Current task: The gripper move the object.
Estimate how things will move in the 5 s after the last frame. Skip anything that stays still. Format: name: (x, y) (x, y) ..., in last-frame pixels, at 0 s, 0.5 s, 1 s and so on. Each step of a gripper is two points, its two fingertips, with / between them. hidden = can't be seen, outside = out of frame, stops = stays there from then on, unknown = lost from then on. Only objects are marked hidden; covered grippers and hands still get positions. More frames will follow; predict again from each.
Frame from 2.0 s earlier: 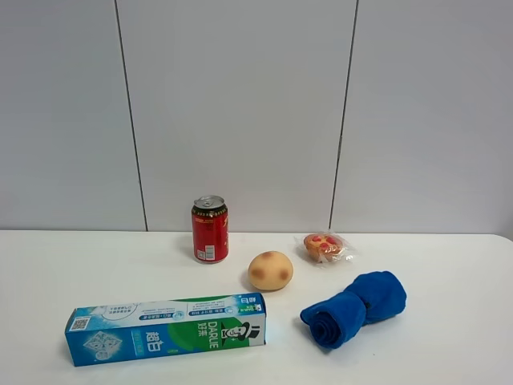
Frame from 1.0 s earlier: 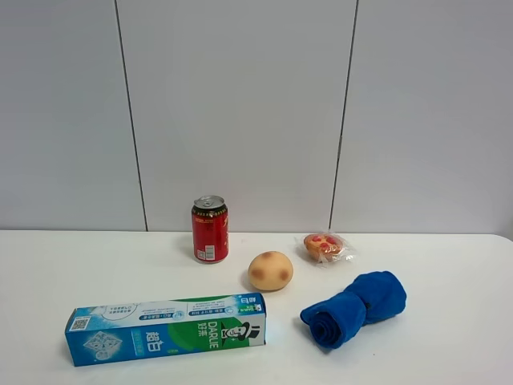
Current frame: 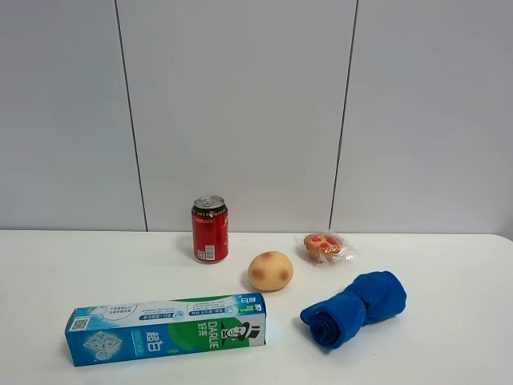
black robot gripper: outside outside outside (34, 59)/(79, 43) (85, 105)/(135, 97) (139, 152)/(194, 154) (167, 176)/(224, 183) (175, 182)/(230, 192) (179, 192)/(231, 206) (183, 203)/(231, 219) (186, 213)/(230, 231)

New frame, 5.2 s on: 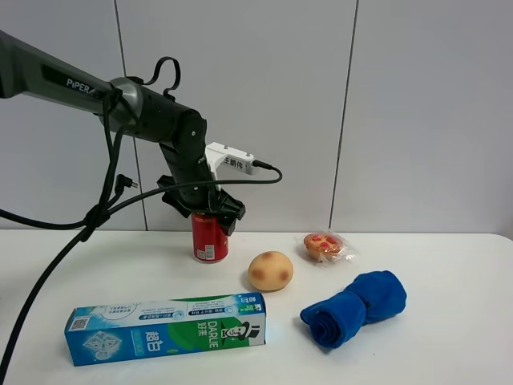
red drink can: (210, 229) (207, 217) (189, 168) (175, 124) (241, 123) (317, 192) (329, 257) (322, 278) (315, 300) (308, 305) (299, 294)
rolled blue towel: (354, 309) (354, 309) (354, 309) (354, 309) (354, 309) (354, 309) (356, 308) (360, 306) (364, 303) stops
black robot gripper: (187, 217)/(229, 235) (190, 206)/(227, 223) (173, 155)/(211, 174) (159, 108)/(201, 133) (228, 105)/(270, 136) (315, 178)/(349, 211) (334, 245)/(360, 277) (328, 265)/(352, 298) (322, 286)/(344, 318) (314, 291)/(334, 322) (304, 283)/(320, 311)

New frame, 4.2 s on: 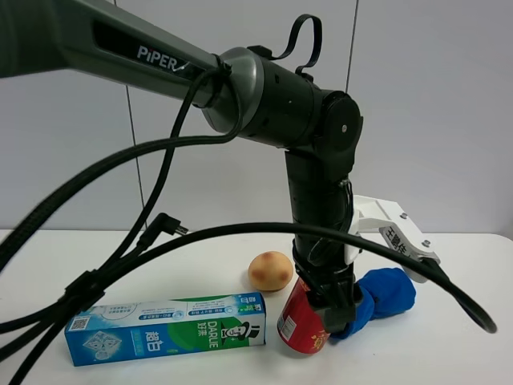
red drink can: (312, 310) (304, 299) (296, 288) (291, 283) (298, 289) (300, 302) stops
black robot gripper: (319, 295)/(341, 328) (309, 287)/(327, 317) (299, 280)/(313, 306) (294, 277)/(306, 302) (300, 284)/(311, 310) (300, 297)/(312, 324) (300, 301)/(311, 328) (303, 294)/(312, 322) (320, 262)/(319, 294) (280, 186)/(288, 211) (169, 52)/(210, 60)

